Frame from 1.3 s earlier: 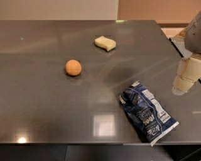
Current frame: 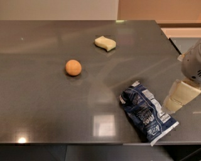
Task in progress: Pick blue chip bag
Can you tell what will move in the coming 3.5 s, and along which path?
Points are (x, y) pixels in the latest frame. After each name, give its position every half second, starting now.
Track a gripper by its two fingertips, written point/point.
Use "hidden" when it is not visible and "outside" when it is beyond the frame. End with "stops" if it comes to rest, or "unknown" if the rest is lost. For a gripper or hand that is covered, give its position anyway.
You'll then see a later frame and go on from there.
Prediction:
blue chip bag: (147, 112) (147, 112) (147, 112) (147, 112) (146, 111) (145, 107) (147, 98) (149, 85)
robot gripper: (167, 110)/(180, 60) (159, 119)/(174, 72) (151, 124)/(166, 82) (146, 128)/(160, 90) (142, 129)/(153, 98) (142, 122)/(149, 106) (144, 110)/(149, 102) (147, 96)/(150, 88)

